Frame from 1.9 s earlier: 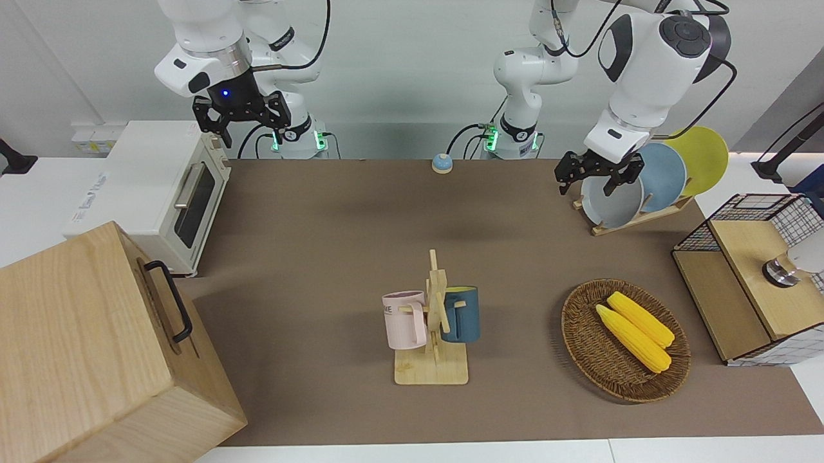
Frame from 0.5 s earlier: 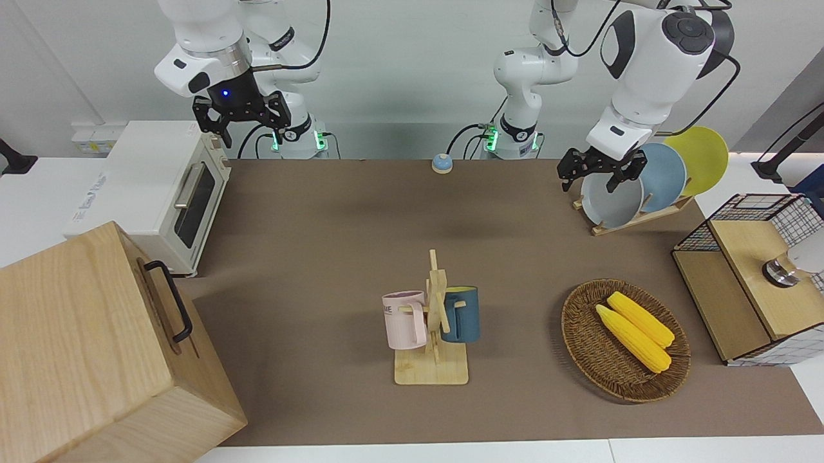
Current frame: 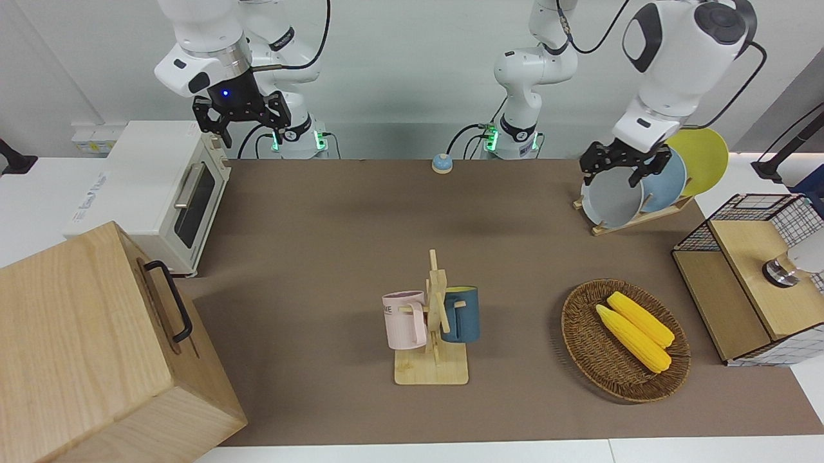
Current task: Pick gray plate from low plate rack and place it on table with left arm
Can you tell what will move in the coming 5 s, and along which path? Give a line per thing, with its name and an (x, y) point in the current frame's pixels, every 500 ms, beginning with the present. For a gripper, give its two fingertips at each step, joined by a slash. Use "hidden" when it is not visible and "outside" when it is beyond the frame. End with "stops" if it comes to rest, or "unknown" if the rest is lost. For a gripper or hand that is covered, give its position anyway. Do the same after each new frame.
gray plate: (612, 195) (612, 195) (612, 195) (612, 195) (612, 195) (612, 195) (612, 195) (612, 193) (612, 191) (616, 188) (626, 174)
robot's left gripper: (589, 183)/(630, 183) (623, 174)/(663, 175) (623, 161)/(663, 160) (616, 161)/(654, 159) (617, 168)/(653, 168) (609, 177)/(644, 177) (607, 182)/(641, 181) (614, 185)/(630, 184) (621, 185)/(625, 184) (625, 182)/(630, 182) (637, 164)/(642, 163)

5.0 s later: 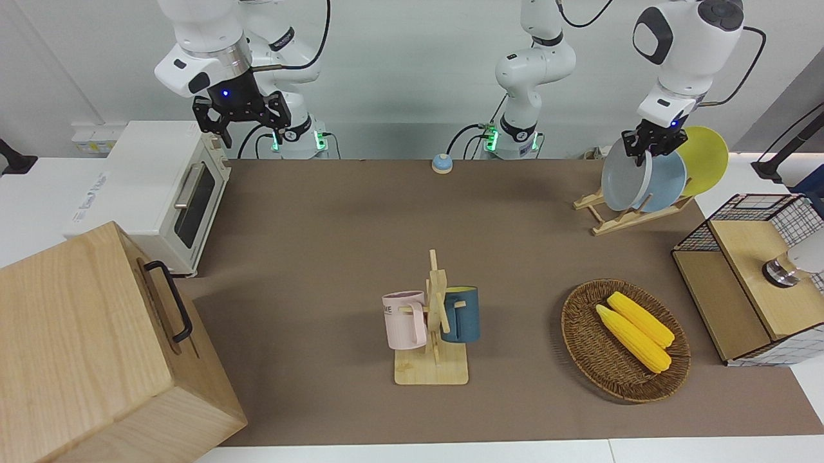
gray plate: (626, 174) (597, 172) (561, 174) (541, 178) (522, 182) (513, 189) (512, 197) (510, 202) stops
robot's left gripper: (637, 164)/(642, 163) (611, 164)/(615, 164) (577, 168)/(580, 168) (551, 174)/(554, 175) (534, 179)/(537, 180) (528, 188)/(531, 189) (527, 195)/(530, 196) (525, 194)/(533, 199) (531, 191)/(554, 202) (555, 189)/(582, 200) (588, 176)/(622, 183)

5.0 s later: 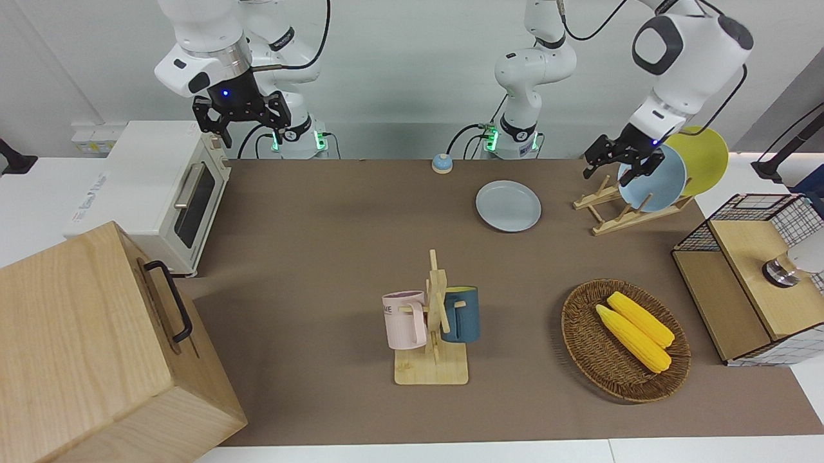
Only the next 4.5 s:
robot's left gripper: (588, 176)/(622, 183) (590, 166)/(630, 169) (589, 166)/(629, 167) (588, 169)/(628, 170) (587, 173)/(627, 174) (577, 178)/(617, 180) (574, 176)/(615, 181) (595, 156)/(637, 161) (581, 165)/(622, 170) (583, 166)/(625, 170)

